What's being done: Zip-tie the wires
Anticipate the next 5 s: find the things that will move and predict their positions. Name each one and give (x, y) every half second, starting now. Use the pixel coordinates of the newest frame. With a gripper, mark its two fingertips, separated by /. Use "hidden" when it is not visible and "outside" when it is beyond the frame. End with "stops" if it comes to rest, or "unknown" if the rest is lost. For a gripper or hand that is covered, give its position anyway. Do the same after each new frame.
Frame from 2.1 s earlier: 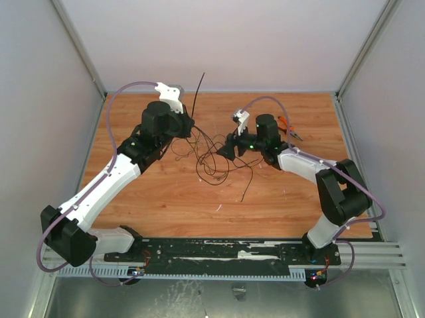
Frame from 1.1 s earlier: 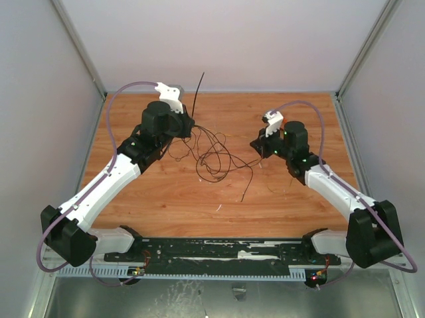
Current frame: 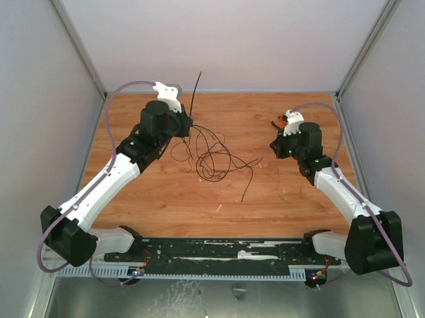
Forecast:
right gripper: (270, 144)/(271, 146) (251, 145)/(257, 149) (227, 150)/(234, 154) (201, 159)/(208, 163) (192, 156)/(198, 160) (211, 160)/(213, 162) (236, 166)/(238, 168) (232, 157)/(238, 163) (212, 123)/(224, 137) (194, 113)/(206, 124) (189, 116)/(202, 127)

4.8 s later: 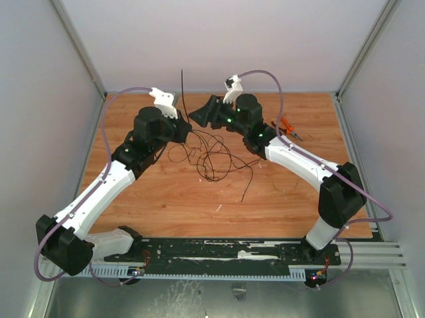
black zip tie: (183, 101) (191, 101) (193, 102) (191, 95) (190, 95) (193, 94) (194, 94) (195, 95) (195, 95) (194, 97) (193, 101)
left gripper: (191, 125)/(191, 129) (191, 125)/(191, 129) (191, 125)/(191, 128) (193, 124)/(193, 127) (195, 126)/(195, 129) (194, 122)/(198, 126) (192, 117)/(199, 123) (193, 115)/(200, 121) (195, 119)/(200, 125) (199, 123)/(201, 126) (201, 127)/(201, 130)
right gripper: (189, 115)/(201, 126) (190, 117)/(202, 129) (186, 114)/(197, 123) (185, 110)/(190, 114) (185, 110)/(187, 113) (188, 110)/(189, 113) (189, 111)/(190, 113) (189, 111)/(191, 113) (189, 111)/(191, 114) (189, 113)/(190, 115) (188, 117)/(189, 120)

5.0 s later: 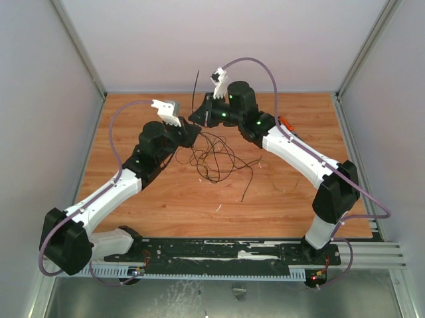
bundle of dark wires: (214, 157) (215, 158) (218, 157) (229, 157) (239, 166) (227, 160) (224, 151) (222, 148) stops
black zip tie: (193, 101) (195, 103) (202, 96) (222, 80) (228, 87) (213, 101) (209, 90) (200, 95) (199, 101) stops
left gripper: (201, 127)/(201, 130) (204, 129)/(204, 132) (212, 125)/(211, 128) (232, 114)/(231, 118) (235, 121)/(235, 125) (213, 126)/(216, 126) (213, 113)/(215, 114) (206, 116)/(210, 115) (201, 111)/(211, 111) (186, 86)/(196, 102) (165, 118)/(178, 131)
right gripper: (188, 117)/(189, 120) (194, 118)/(197, 121) (231, 110)/(243, 124) (278, 112)/(286, 130) (282, 123)/(288, 139) (280, 127)/(285, 141) (277, 129)/(281, 142) (274, 130)/(279, 142) (274, 129)/(279, 142) (281, 133)/(285, 147) (292, 152)/(291, 166)

